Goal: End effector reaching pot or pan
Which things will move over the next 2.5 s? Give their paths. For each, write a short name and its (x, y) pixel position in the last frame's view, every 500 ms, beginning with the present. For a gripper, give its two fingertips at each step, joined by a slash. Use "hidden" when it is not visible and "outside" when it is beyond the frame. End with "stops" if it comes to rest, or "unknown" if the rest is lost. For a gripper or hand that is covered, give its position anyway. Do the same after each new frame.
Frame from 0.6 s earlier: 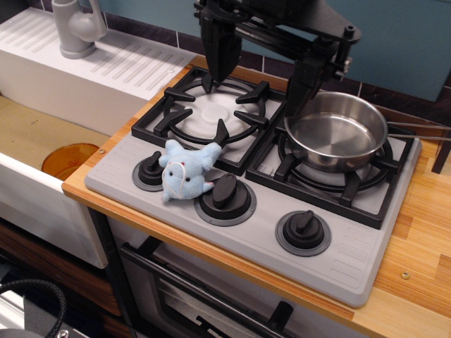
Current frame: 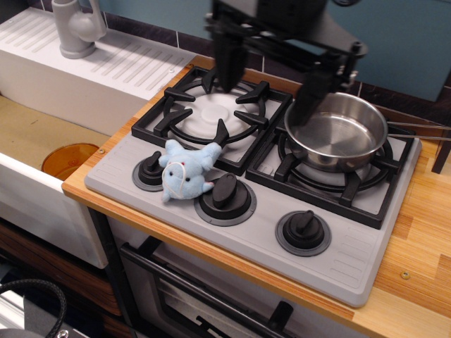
black robot gripper: (225, 92)/(298, 125) (259, 79)/(327, 111) (275, 88)/(334, 115) (272, 98)/(325, 125) (270, 109)/(316, 135) (264, 114)/(307, 142)

